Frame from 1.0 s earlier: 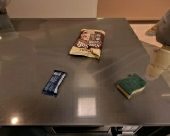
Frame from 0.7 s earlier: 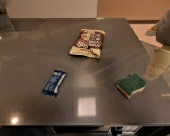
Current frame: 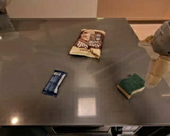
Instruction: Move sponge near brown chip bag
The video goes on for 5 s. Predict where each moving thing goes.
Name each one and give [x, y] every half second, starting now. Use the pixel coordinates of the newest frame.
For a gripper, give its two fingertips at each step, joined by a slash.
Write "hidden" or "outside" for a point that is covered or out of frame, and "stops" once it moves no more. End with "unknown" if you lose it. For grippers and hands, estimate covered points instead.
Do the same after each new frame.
green and yellow sponge: [132, 86] [132, 86] [132, 86] [132, 86] [132, 85] [132, 81] [130, 69] [123, 62] [118, 56] [115, 52] [113, 50]
robot gripper: [139, 44]/[148, 87] [132, 55]/[146, 95] [128, 65]/[143, 103] [126, 69]/[140, 103] [127, 73]/[137, 97] [128, 73]/[134, 88] [127, 63]/[131, 75] [121, 56]/[123, 68] [116, 50]/[117, 61] [114, 46]/[114, 57] [112, 45]/[112, 55]

